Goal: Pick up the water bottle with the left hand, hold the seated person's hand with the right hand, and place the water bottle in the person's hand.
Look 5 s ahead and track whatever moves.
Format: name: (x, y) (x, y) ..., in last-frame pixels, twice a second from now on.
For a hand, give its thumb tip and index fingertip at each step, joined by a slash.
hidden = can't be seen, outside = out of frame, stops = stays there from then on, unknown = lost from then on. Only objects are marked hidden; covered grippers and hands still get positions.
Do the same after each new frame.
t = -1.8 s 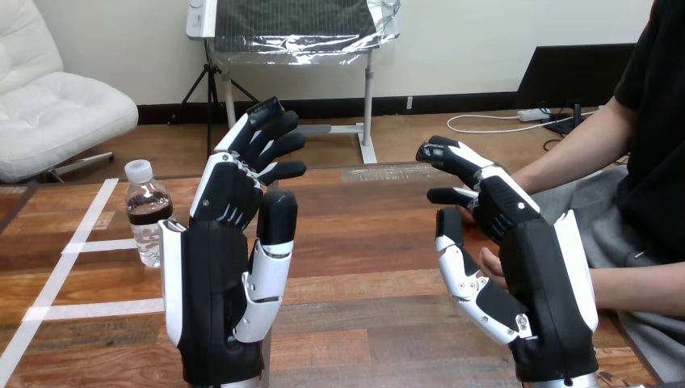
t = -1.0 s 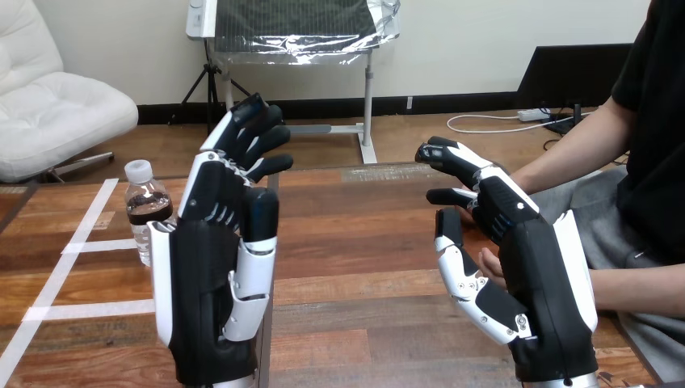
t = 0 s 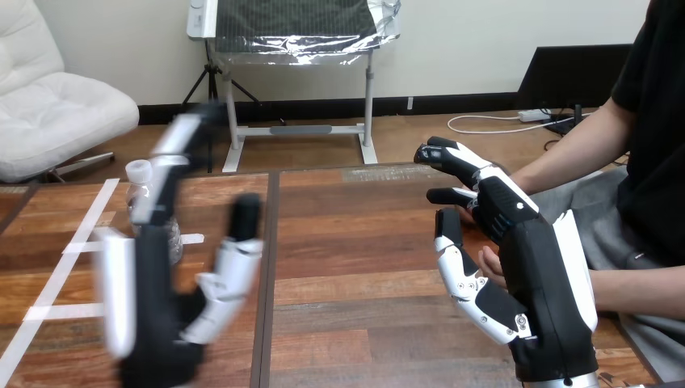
left robot hand: (249, 197)/(217, 104) (173, 190)/(88, 106) (178, 192)/(73, 115) (182, 194)/(57, 124) (192, 198)/(65, 140) (209, 202)/(99, 156) (218, 197)/(118, 156) (222, 190)/(125, 152) (217, 193)/(118, 156) (210, 199)/(107, 163) (206, 201)/(103, 164)
right robot hand: (446, 211)/(415, 156) (446, 211)/(415, 156) (445, 209)/(413, 156) (443, 207)/(411, 155) (442, 205)/(410, 154) (441, 204)/(409, 153) (439, 202)/(406, 152) stops
human hand on the right: (483, 249)/(482, 265) (488, 250)/(486, 266) (489, 252)/(488, 268) (491, 254)/(491, 270) stops

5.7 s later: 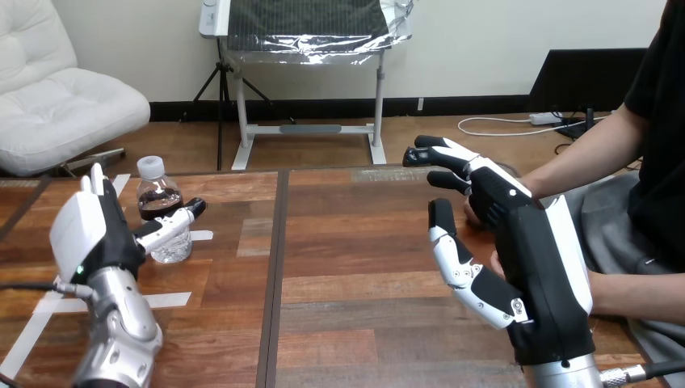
clear water bottle with black band: (163, 212) (163, 212) (163, 212) (163, 212) (163, 212) (163, 212) (164, 212) (167, 211) (171, 212) (177, 214) (182, 216)
left robot hand: (202, 203)/(98, 163) (198, 198)/(101, 153) (198, 195)/(105, 153) (201, 191)/(122, 151) (207, 192)/(134, 157) (212, 194)/(138, 161) (216, 197)/(143, 164) (220, 201)/(148, 167) (218, 202)/(152, 168) (208, 200)/(157, 168) (199, 199)/(162, 168)
right robot hand: (439, 200)/(405, 160) (441, 200)/(407, 161) (438, 203)/(402, 163) (437, 203)/(401, 164) (436, 204)/(400, 167) (436, 205)/(399, 169) (436, 206)/(400, 173) (436, 207)/(400, 179) (437, 207)/(402, 184) (438, 208)/(405, 187) (440, 209)/(407, 190)

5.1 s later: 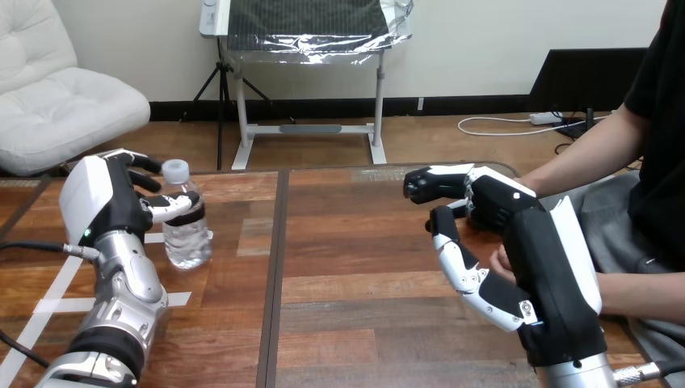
clear water bottle with black band: (183, 217) (197, 217) (201, 217) stops
left robot hand: (197, 198)/(163, 168) (207, 196)/(170, 175) (210, 196)/(172, 177) (213, 198)/(175, 178) (215, 201)/(179, 179) (217, 206)/(177, 177) (215, 203)/(160, 166) (212, 198)/(144, 158) (211, 195)/(134, 155) (219, 205)/(147, 154) (240, 206)/(189, 152)

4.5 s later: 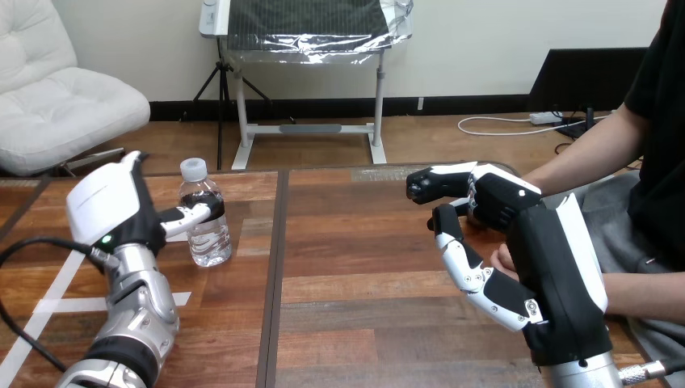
clear water bottle with black band: (203, 215) (203, 215) (203, 215) (203, 215) (203, 215) (203, 215) (203, 215) (203, 215) (204, 216) (207, 217) (216, 223)
left robot hand: (219, 205)/(147, 154) (240, 206)/(189, 152) (252, 193)/(206, 143) (259, 185)/(216, 138) (261, 188)/(218, 141) (263, 193)/(219, 147) (265, 198)/(219, 153) (267, 197)/(222, 159) (268, 195)/(222, 158) (270, 197)/(225, 158) (280, 201)/(236, 161)
right robot hand: (443, 207)/(410, 192) (443, 207)/(409, 192) (441, 208)/(408, 193) (439, 209)/(407, 195) (438, 210)/(406, 196) (437, 210)/(406, 197) (437, 210)/(407, 197) (437, 210)/(407, 198) (436, 213)/(405, 200) (435, 215)/(405, 203) (436, 216)/(405, 207)

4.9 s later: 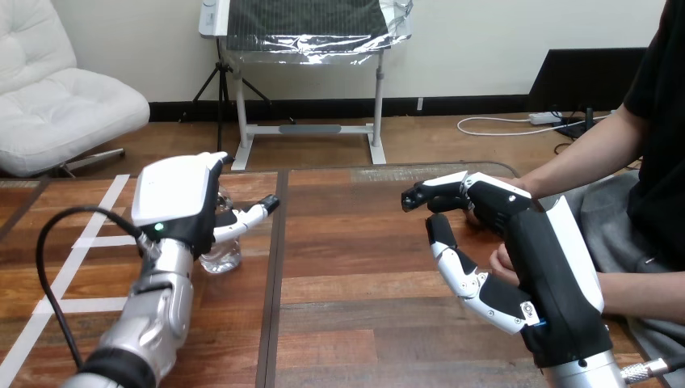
clear water bottle with black band: (213, 221) (229, 230) (241, 242) (244, 248) (243, 248) (239, 248) stops
left robot hand: (277, 199)/(232, 160) (291, 209)/(249, 165) (310, 221)/(271, 174) (327, 231)/(289, 181) (326, 233)/(289, 182) (317, 230)/(279, 181) (317, 230)/(279, 181) (315, 230)/(276, 180) (311, 230)/(271, 179) (308, 235)/(267, 176) (304, 236)/(250, 165)

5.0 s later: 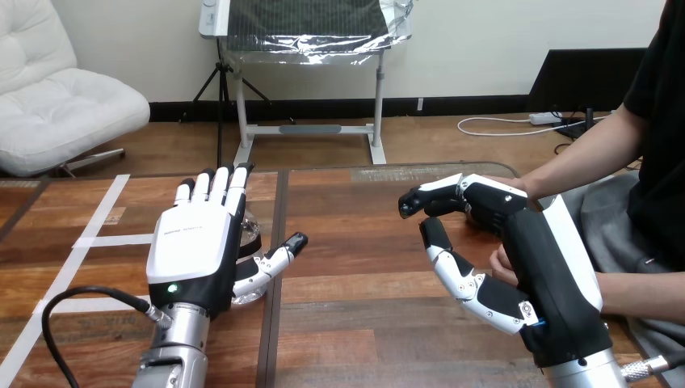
left robot hand: (304, 236)/(250, 165) (305, 233)/(247, 159) (304, 233)/(246, 158) (295, 219)/(225, 146) (286, 205)/(204, 134) (280, 203)/(196, 139) (276, 204)/(190, 148) (277, 208)/(195, 159) (286, 210)/(210, 167) (294, 214)/(226, 177) (294, 216)/(230, 181)

